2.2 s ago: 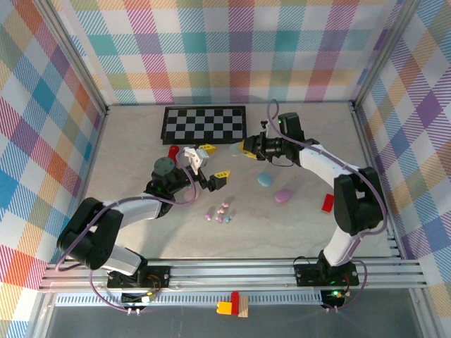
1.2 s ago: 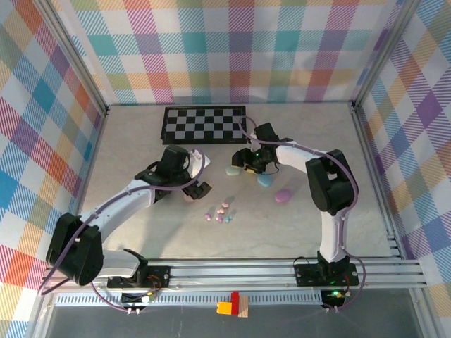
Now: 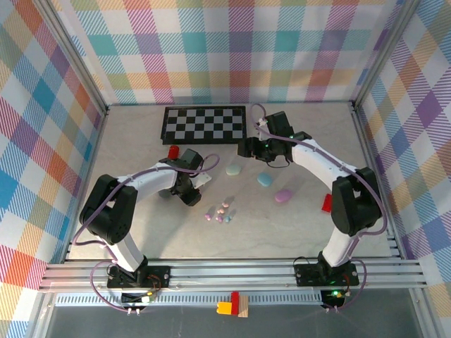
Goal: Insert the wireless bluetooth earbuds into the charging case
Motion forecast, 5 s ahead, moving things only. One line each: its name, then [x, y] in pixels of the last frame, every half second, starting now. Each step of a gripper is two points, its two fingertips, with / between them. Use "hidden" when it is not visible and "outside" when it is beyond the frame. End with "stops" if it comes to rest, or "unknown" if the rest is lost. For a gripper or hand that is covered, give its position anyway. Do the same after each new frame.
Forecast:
pink charging case: hidden [209, 177] [214, 175] [220, 171] [224, 159] [229, 146] [232, 137] [232, 138] [234, 142] [236, 155] [236, 162]
robot's left gripper: [189, 195]/[194, 201] [202, 180]/[207, 186] [216, 170]/[220, 178] [218, 171]/[222, 179] [215, 160]/[227, 183] [219, 140]/[232, 163] [231, 132]/[241, 155] [233, 135]/[239, 149] [236, 139]/[240, 149] [236, 154]/[238, 165] [236, 160]/[238, 171]
robot's right gripper: [238, 152]/[250, 155] [238, 156]/[248, 159] [225, 169]/[234, 173] [223, 171]/[226, 173] [229, 159]/[230, 161] [239, 140]/[239, 143] [239, 135]/[238, 139] [238, 137]/[237, 140] [240, 135]/[238, 144] [244, 141]/[250, 136] [234, 168]/[241, 145]

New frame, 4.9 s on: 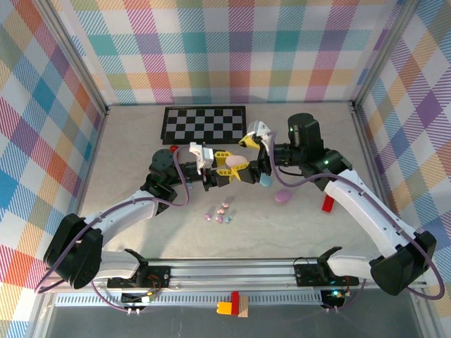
robot's right gripper: [233, 168]/[240, 145] [235, 167]/[244, 144] [235, 162]/[245, 139] [235, 154]/[247, 133] [235, 158]/[240, 144] [238, 157]/[243, 145] [239, 157]/[239, 155] [239, 152]/[240, 150] stops

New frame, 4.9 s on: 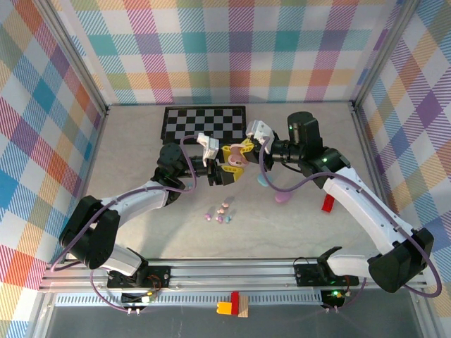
pink charging case: [238, 156] [238, 156] [238, 152] [229, 146] [219, 139] [211, 134] stops
robot's left gripper: [243, 156]/[243, 170] [243, 159]/[244, 168] [242, 156]/[243, 165] [232, 148]/[234, 156] [222, 142]/[224, 150] [214, 137]/[217, 144] stops
robot's right gripper: [239, 150]/[240, 148] [239, 150]/[240, 148] [237, 153]/[242, 141] [246, 144]/[257, 129] [250, 161]/[262, 153] [228, 200]/[238, 201] [223, 206]/[232, 210] [219, 202]/[226, 206] [218, 199]/[225, 202] [220, 202]/[223, 203] [228, 199]/[231, 199]

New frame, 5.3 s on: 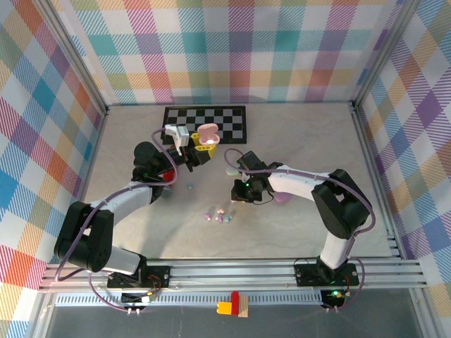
pink charging case: [209, 134] [209, 136] [208, 137] [208, 137] [209, 137] [209, 137] [209, 137] [210, 140] [215, 147] [222, 152] [226, 154]
pink earbud: [233, 201] [243, 204] [241, 205] [239, 205] [237, 205] [235, 205] [235, 205] [236, 204] hidden hidden [231, 159]
robot's left gripper: [211, 137]/[215, 145] [211, 139]/[215, 146] [211, 140]/[214, 147] [211, 140]/[214, 148] [211, 141]/[214, 148] [211, 141]/[214, 148] [211, 141]/[214, 148] [211, 142]/[215, 149] [217, 153]/[221, 160] [227, 161]/[229, 169] [229, 160]/[231, 168]
robot's right gripper: [234, 198]/[238, 199] [243, 201]/[247, 202] [239, 202]/[246, 203] [236, 202]/[243, 204] [235, 202]/[240, 203] [232, 201]/[238, 202] [233, 202]/[236, 203] [239, 191]/[243, 192] [241, 166]/[245, 165] [236, 158]/[239, 155] [233, 159]/[236, 157]

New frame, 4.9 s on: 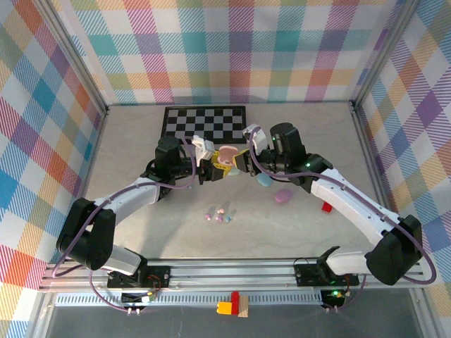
pink charging case: [228, 156] [222, 149] [216, 142] [211, 135] [208, 135] [208, 136] [208, 136] [205, 135] [196, 131] [193, 132] [191, 133]
pink earbud: [232, 161] [226, 153] [221, 145] [216, 139] [214, 138] [214, 139] [213, 139] [210, 138] [201, 134] [198, 134] [197, 136]
pink earbud: [221, 211] [221, 211] [221, 211] [221, 211] [221, 211] hidden hidden [218, 209] [217, 210] [219, 211] [235, 206]
robot's left gripper: [229, 160]/[231, 168] [230, 160]/[231, 168] [228, 154]/[230, 162] [214, 140]/[217, 146] [212, 139]/[215, 146] [211, 140]/[214, 147] [211, 140]/[215, 147] [208, 139]/[212, 145] [197, 135]/[201, 141] [195, 135]/[200, 141] [192, 136]/[197, 142]
robot's right gripper: [233, 159]/[236, 157] [231, 161]/[235, 158] [238, 162]/[245, 156] [235, 191]/[243, 191] [219, 210]/[226, 212] [217, 213]/[223, 216] [216, 209]/[223, 212] [211, 205]/[218, 207] [212, 206]/[220, 208] [215, 208]/[218, 209] [236, 199]/[240, 199]

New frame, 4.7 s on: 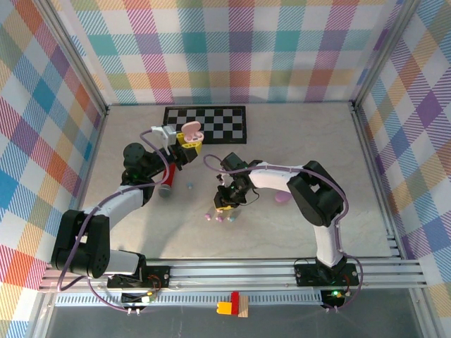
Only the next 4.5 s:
pink charging case: [192, 132] [190, 134] [183, 130] [173, 128] [168, 128] [168, 128] [171, 129] [186, 134] [213, 142] [225, 148]
pink earbud: [198, 135] [196, 136] [188, 133] [178, 130] [174, 129] [175, 130] [177, 131] [192, 136] [214, 144] hidden
pink earbud: [220, 211] [245, 203] [250, 202] hidden hidden hidden hidden hidden hidden hidden
robot's left gripper: [195, 136]/[200, 142] [192, 136]/[197, 142] [187, 135]/[192, 141] [174, 131]/[180, 136] [172, 131]/[177, 135] [172, 131]/[177, 136] [172, 132]/[177, 137] [190, 139]/[195, 145] [216, 145]/[220, 153] [228, 150]/[231, 159]
robot's right gripper: [218, 207]/[221, 208] [246, 199]/[250, 199] [250, 194]/[261, 194] [244, 195]/[255, 192] [244, 198]/[251, 195] [247, 200]/[252, 198] [246, 199]/[249, 197] [231, 184]/[234, 183] [232, 164]/[235, 163] [223, 153]/[226, 153]

